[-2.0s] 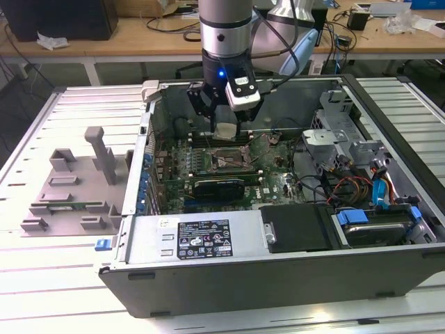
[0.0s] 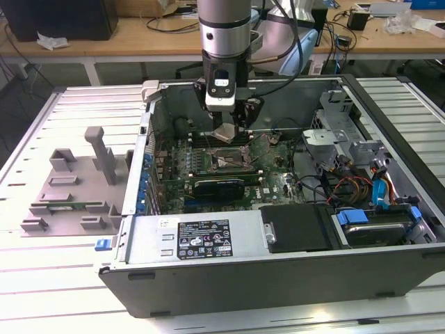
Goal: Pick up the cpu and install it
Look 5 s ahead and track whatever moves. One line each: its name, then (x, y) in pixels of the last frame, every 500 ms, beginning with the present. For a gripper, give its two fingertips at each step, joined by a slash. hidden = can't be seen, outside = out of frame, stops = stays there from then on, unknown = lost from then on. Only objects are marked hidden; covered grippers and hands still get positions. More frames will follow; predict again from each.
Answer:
square silver CPU: (225, 133) (225, 133) (225, 133) (225, 134) (225, 134) (226, 134) (226, 134) (227, 135) (227, 139) (227, 143) (231, 148)
gripper: (238, 138)/(220, 129) (238, 139)/(221, 129) (237, 140)/(222, 129) (237, 141)/(223, 129) (236, 141)/(224, 129) (236, 142)/(225, 129) (235, 143)/(227, 129) (234, 144)/(228, 130) (233, 145)/(229, 130) (233, 147)/(229, 132) (234, 159)/(230, 145)

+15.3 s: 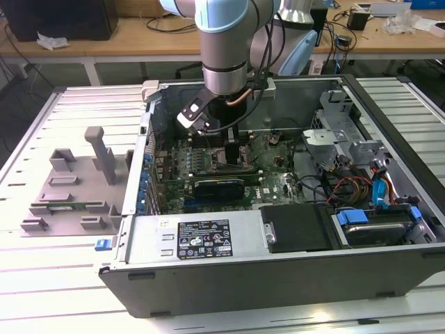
gripper: (232, 164)/(230, 148) (232, 164)/(230, 148) (231, 157)/(231, 156) (231, 157)/(231, 157) (230, 157)/(230, 157) (230, 158)/(230, 158) (230, 158)/(230, 158) (230, 159)/(230, 158) (230, 158)/(230, 158) (230, 156)/(230, 156) (231, 150)/(230, 150)

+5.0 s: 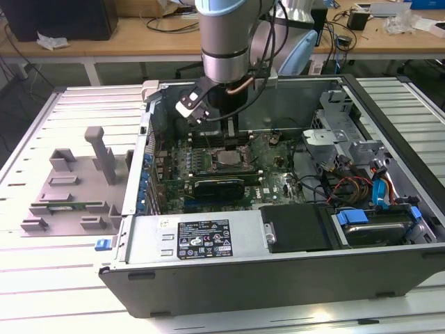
gripper: (231, 150)/(230, 150) (231, 142)/(231, 142) (231, 136)/(231, 136) (231, 135)/(231, 135) (231, 135)/(231, 135) (231, 135)/(231, 135) (231, 135)/(231, 135) (234, 135)/(234, 135) (242, 135)/(242, 135) (248, 135)/(248, 135) (253, 135)/(253, 135)

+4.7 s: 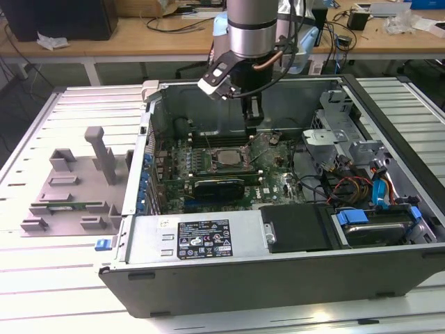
gripper: (250, 135)/(249, 135) (258, 135)/(258, 135) (263, 135)/(263, 134) (270, 135)/(270, 135) (274, 138)/(274, 137) (276, 140)/(276, 139) (276, 143)/(276, 142) (275, 143)/(275, 143) (273, 143)/(273, 143) (270, 143)/(270, 143) (266, 143)/(266, 143)

